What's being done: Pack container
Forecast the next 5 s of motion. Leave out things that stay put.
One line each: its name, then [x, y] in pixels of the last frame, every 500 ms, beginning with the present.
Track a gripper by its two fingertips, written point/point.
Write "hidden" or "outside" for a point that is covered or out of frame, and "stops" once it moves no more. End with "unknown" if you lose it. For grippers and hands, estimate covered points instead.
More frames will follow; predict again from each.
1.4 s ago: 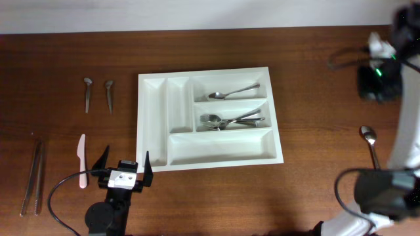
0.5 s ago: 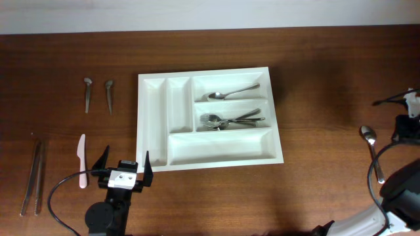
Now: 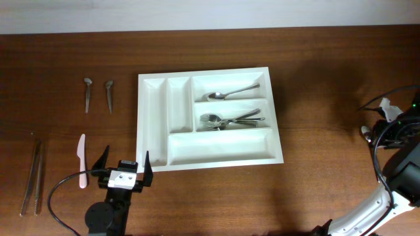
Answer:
large metal spoon: [373, 152] [373, 152] [373, 152] [373, 152] [371, 151] [357, 101] [282, 51] [238, 71] [240, 76] [238, 84] [225, 95]
robot's right gripper: [372, 146]/[384, 147] [375, 145]/[387, 145] [369, 152]/[381, 151] [367, 150]/[378, 150] [370, 149]/[370, 149] [363, 102]/[363, 102] [273, 41]/[273, 41] [236, 79]/[236, 78] [239, 76]/[239, 76] [235, 83]/[235, 80] [231, 84]/[235, 64]

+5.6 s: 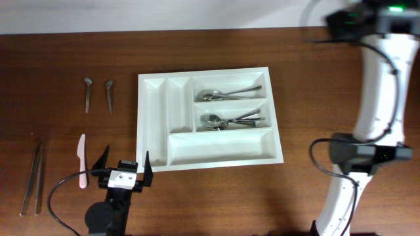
robot's left gripper: [109, 147]/[146, 152] [109, 147]/[146, 152] [109, 147]/[146, 152] [109, 147]/[146, 152] [101, 147]/[139, 148] [36, 151]/[82, 142] [31, 146]/[72, 149] [12, 156]/[51, 153] [1, 165]/[37, 155] [12, 163]/[45, 157] [12, 164]/[45, 160]
robot's right gripper: [347, 30]/[387, 16] [397, 57]/outside [372, 87]/[404, 97] [367, 92]/[399, 103] stops

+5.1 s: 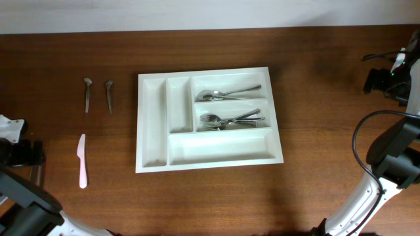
metal tongs: [33, 178] [33, 178] [33, 178] [33, 178] [36, 177] [37, 176] [46, 161] [65, 100] [148, 91] [178, 108] [198, 123]
robot's left gripper: [13, 165]/[46, 161] [21, 169]/[52, 165] [22, 168]/[53, 164] [30, 173]/[59, 169] [38, 172]/[51, 170] [42, 171]/[46, 171] [50, 159]/[54, 159] [69, 95]/[73, 97] [153, 87]/[156, 90] [204, 111]/[205, 115] [219, 124]/[220, 127]

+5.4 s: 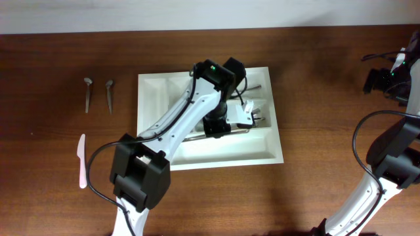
metal tongs: [214, 135] [217, 139] [220, 144] [222, 149] [223, 154] stops
robot's left gripper: [219, 133]/[219, 137] [229, 144]/[230, 148] [229, 141]/[229, 148] [228, 139]/[229, 150] [228, 136]/[229, 149] [208, 59]/[226, 88] [122, 44]/[154, 54] [110, 68]/[140, 69] [92, 76]/[122, 73] [98, 86]/[126, 83] [96, 86]/[124, 84]

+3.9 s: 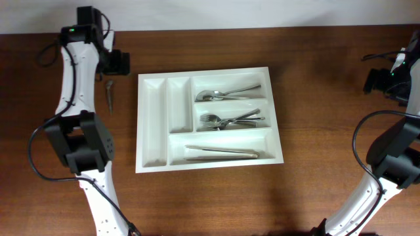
small metal teaspoon: [110, 96] [110, 96] [110, 96] [110, 96] [110, 96] [110, 96] [110, 96] [110, 96] [110, 96] [111, 96] [128, 82]
robot's left gripper: [96, 73]/[126, 71] [98, 85]/[126, 82] [96, 86]/[124, 84] [100, 93]/[127, 91] [102, 97]/[129, 93] [102, 97]/[127, 93] [107, 96]/[120, 94] [111, 96]/[116, 95] [112, 95]/[114, 95] [114, 96]/[114, 96] [114, 79]/[114, 79]

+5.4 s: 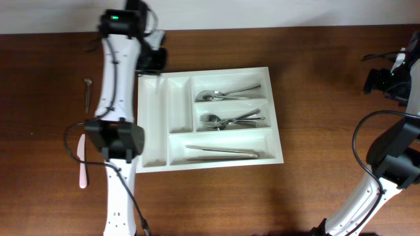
small metal teaspoon: [157, 77] [183, 83] [179, 95] [159, 90] [157, 111] stops
robot's left gripper: [162, 74]/[162, 74] [186, 82]/[186, 82] [181, 94]/[181, 94] [161, 91]/[161, 91] [159, 107]/[160, 106] [147, 102]/[157, 102] [87, 97]/[117, 95] [60, 84]/[91, 80] [64, 79]/[95, 75] [68, 91]/[99, 87] [74, 94]/[103, 90]

